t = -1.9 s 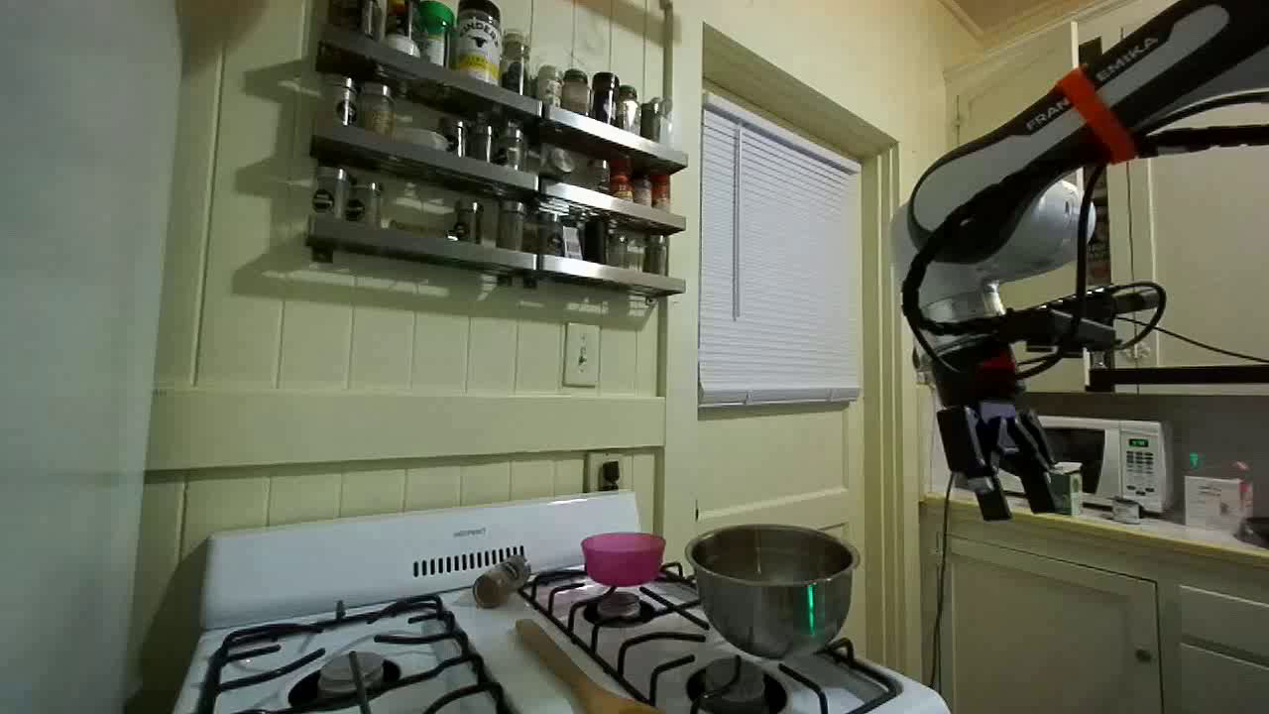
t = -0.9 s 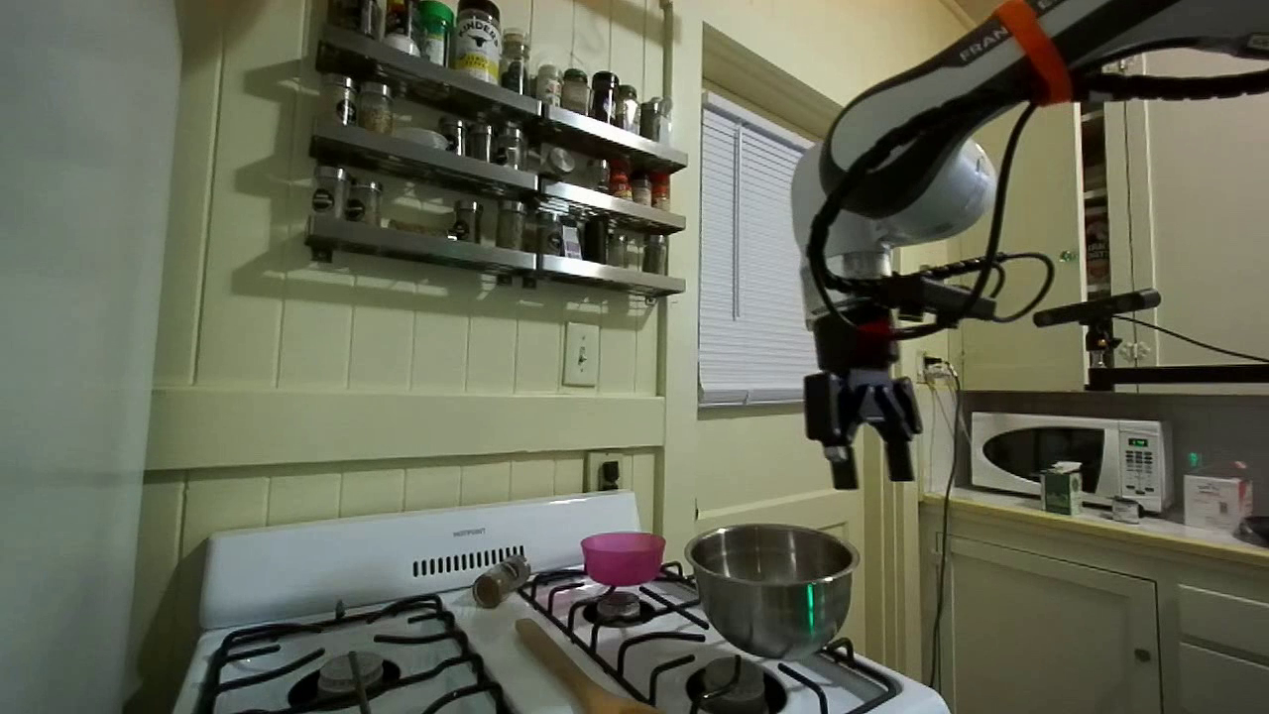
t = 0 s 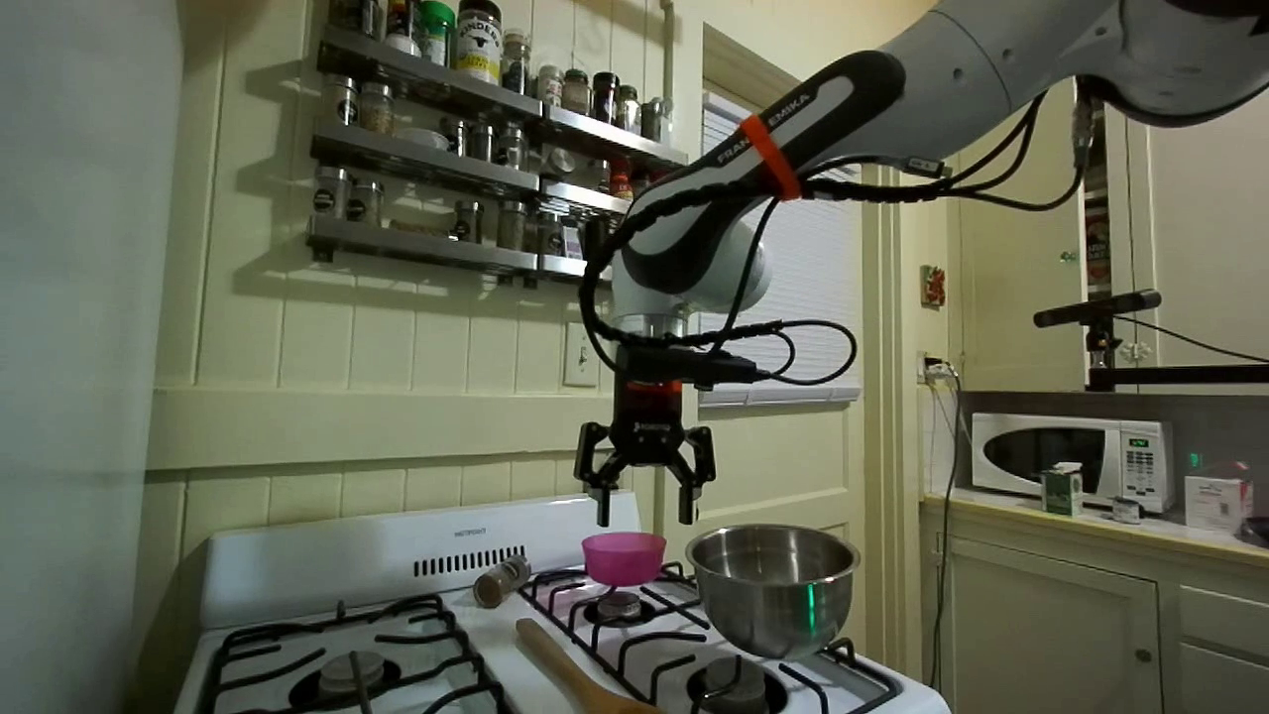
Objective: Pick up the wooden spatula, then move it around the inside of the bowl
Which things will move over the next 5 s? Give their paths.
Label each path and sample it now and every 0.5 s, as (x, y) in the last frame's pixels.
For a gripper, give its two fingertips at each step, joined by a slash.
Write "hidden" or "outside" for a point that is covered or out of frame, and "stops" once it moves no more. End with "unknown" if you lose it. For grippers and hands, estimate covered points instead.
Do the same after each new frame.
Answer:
wooden spatula: (587, 680) (587, 680) (587, 680) (587, 680) (587, 680) (586, 682) (585, 682) (608, 626) (655, 526) (719, 447) (760, 444)
gripper: (684, 523)/(609, 527) (674, 528)/(598, 531) (630, 592)/(549, 600) (619, 625)/(543, 637) (600, 658)/(551, 669) (592, 676)/(549, 688) (581, 682)/(562, 688) (581, 638)/(563, 642) (614, 476)/(597, 478) (697, 387)/(680, 391) (717, 381)/(702, 386)

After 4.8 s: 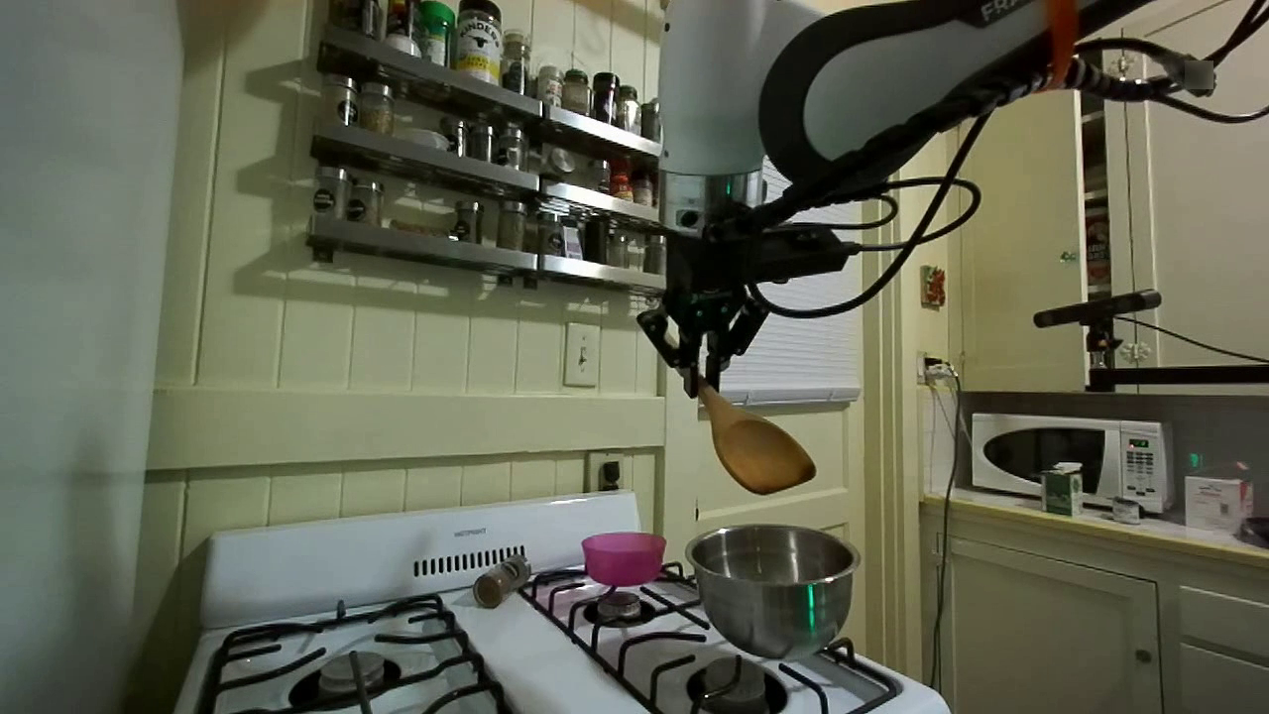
wooden spatula: (752, 438) (772, 453) (793, 468) (809, 479) (812, 477) (815, 473) (797, 483) (759, 519) (733, 550) (710, 553) (730, 550)
gripper: (709, 388)/(692, 392) (726, 363)/(711, 369) (738, 399)/(722, 406) (766, 402)/(750, 408) (773, 399)/(757, 405) (793, 382)/(776, 388) (776, 392)/(760, 397) (738, 426)/(723, 431) (711, 456)/(696, 461) (676, 469)/(660, 475) (684, 478)/(668, 485)

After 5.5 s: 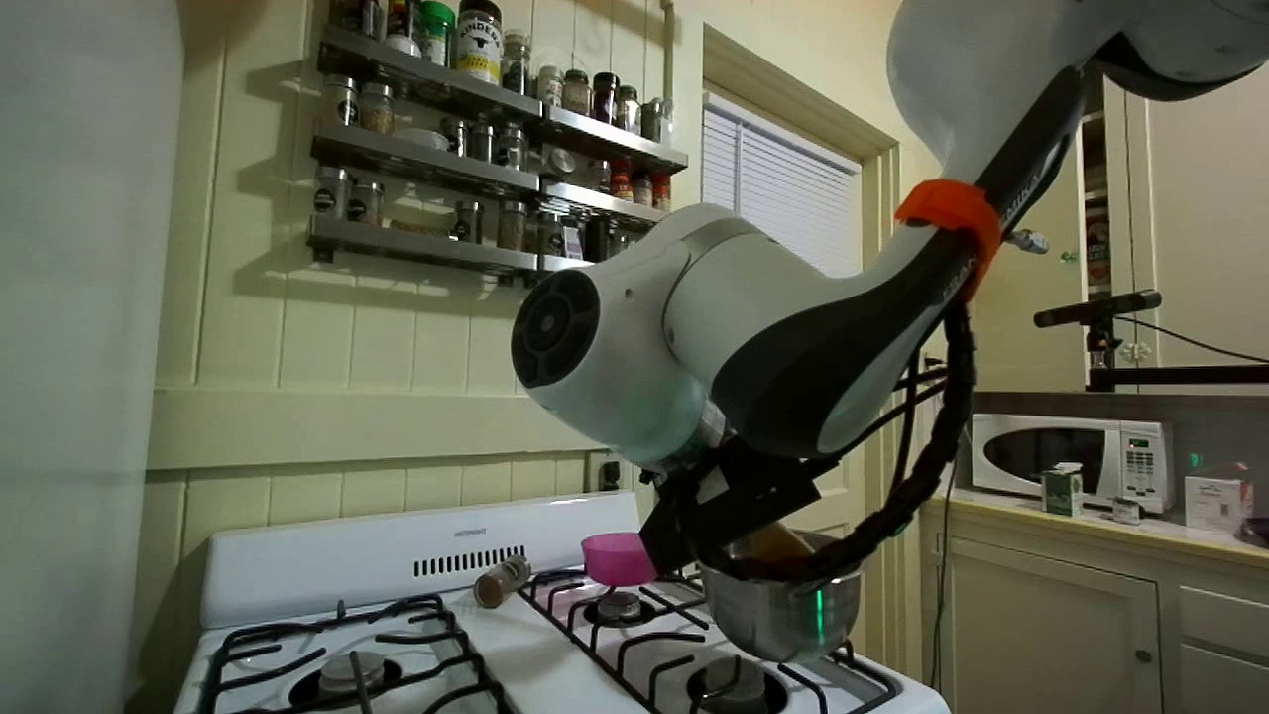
wooden spatula: (769, 545) (833, 540) (832, 534) (790, 538) (743, 543) (711, 544) (697, 542) (683, 541) (668, 540) (652, 528) (640, 517)
steel mixing bowl: (779, 591) (824, 602) (846, 603) (818, 591) (782, 578) (761, 567) (750, 562) (734, 563) (731, 571) (752, 583) (768, 590)
gripper: (742, 472)/(727, 480) (797, 450)/(782, 459) (791, 444)/(777, 453) (752, 459)/(739, 466) (707, 458)/(693, 465) (685, 467)/(671, 474) (673, 463)/(659, 470) (664, 466)/(650, 473) (645, 464)/(632, 471) (630, 450)/(616, 456) (623, 441)/(609, 447)

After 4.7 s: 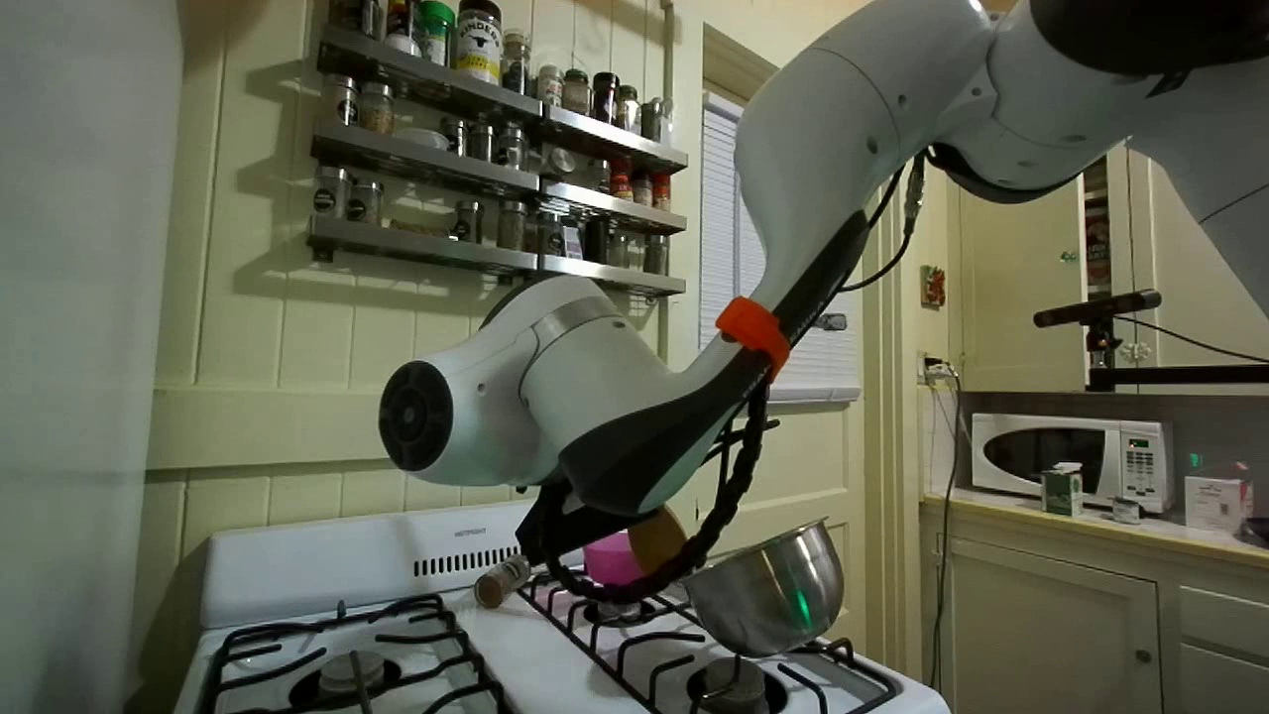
wooden spatula: (644, 520) (636, 515) (628, 510) (618, 508) (572, 538) (527, 569) (492, 597) (520, 614) (547, 647) (569, 678) (575, 690)
gripper: (626, 444)/(612, 450) (621, 442)/(608, 448) (620, 442)/(607, 448) (607, 427)/(593, 432) (567, 431)/(552, 434) (516, 481)/(500, 482) (493, 515)/(475, 517) (512, 534)/(493, 537) (529, 577)/(510, 580) (550, 632)/(531, 637) (563, 665)/(543, 670)

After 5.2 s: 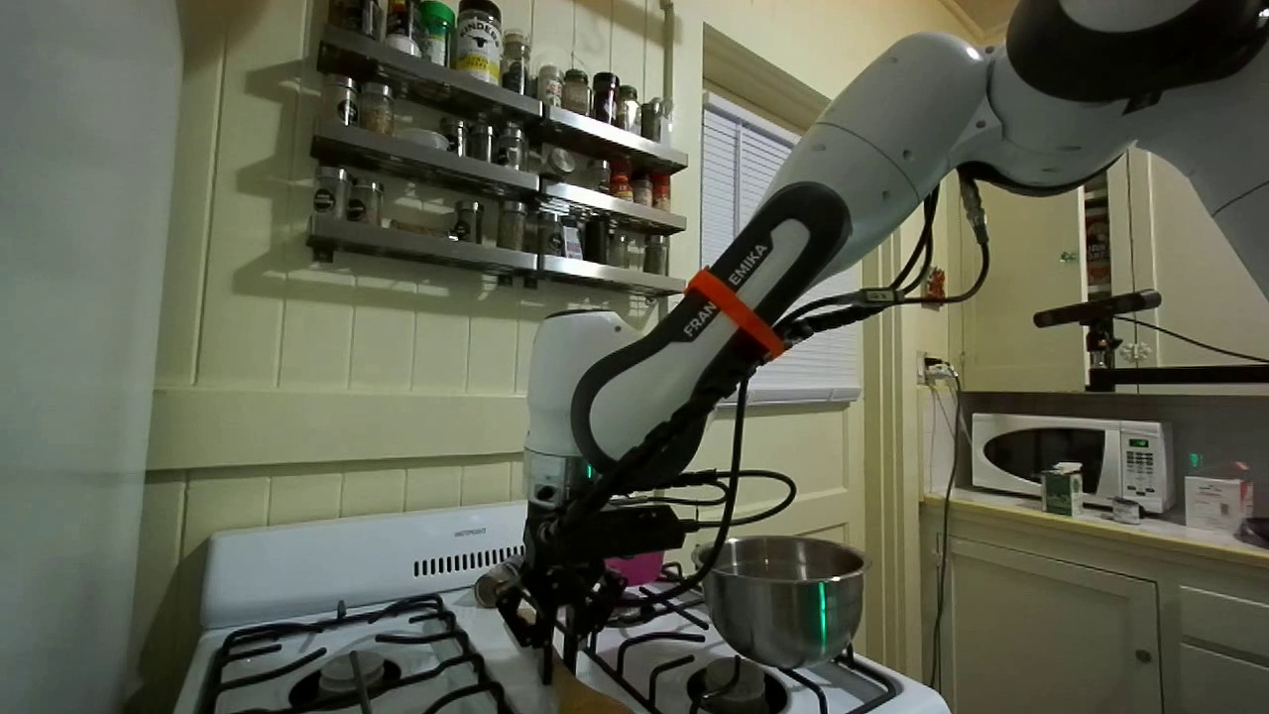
gripper: (566, 671)/(547, 676) (579, 635)/(515, 648) (563, 538)/(481, 540) (621, 483)/(535, 471) (660, 479)/(571, 465) (693, 502)/(601, 492) (727, 509)/(638, 496) (767, 532)/(679, 521) (777, 552)/(696, 539) (753, 564)/(678, 550) (740, 597)/(689, 588)

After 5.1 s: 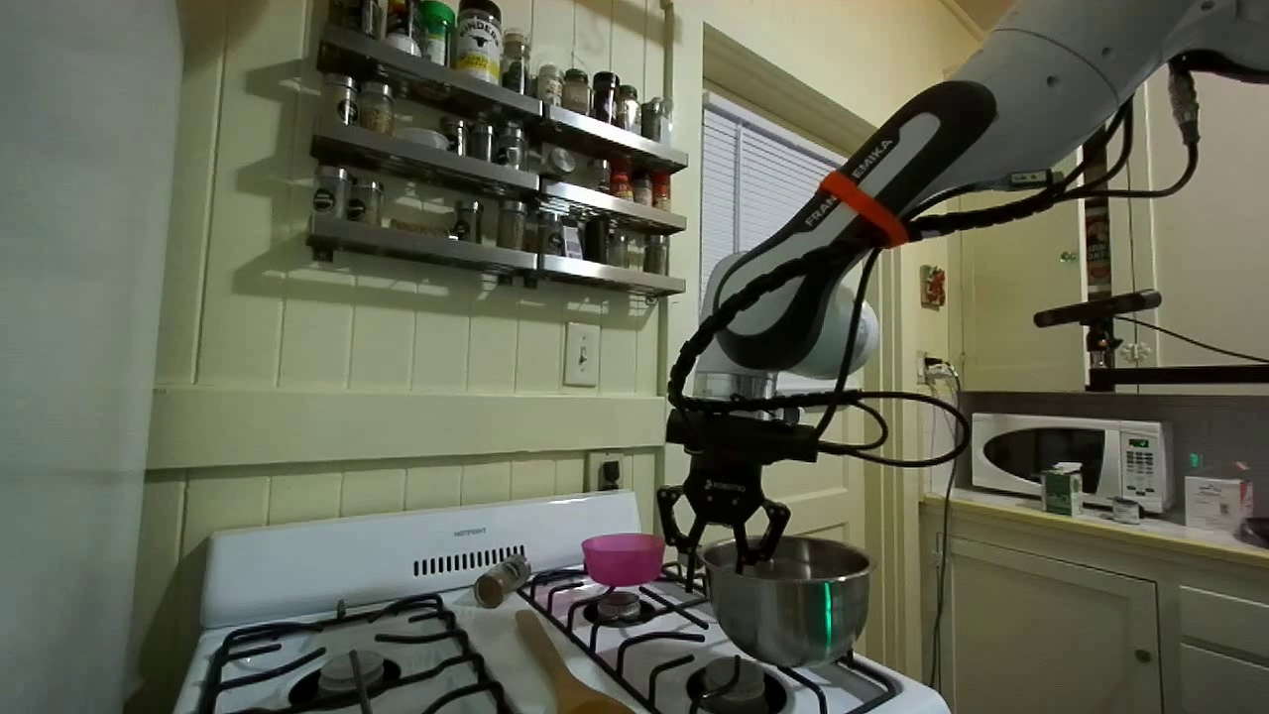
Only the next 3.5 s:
steel mixing bowl: (787, 597) (780, 591) (773, 585) (747, 583) (735, 585) stops
gripper: (735, 598)/(691, 591) (709, 589)/(702, 588) (695, 574)/(688, 573) (670, 577)/(663, 576) (660, 586)/(635, 583) (681, 582)/(611, 575) (684, 501)/(605, 490) (783, 400)/(699, 399)

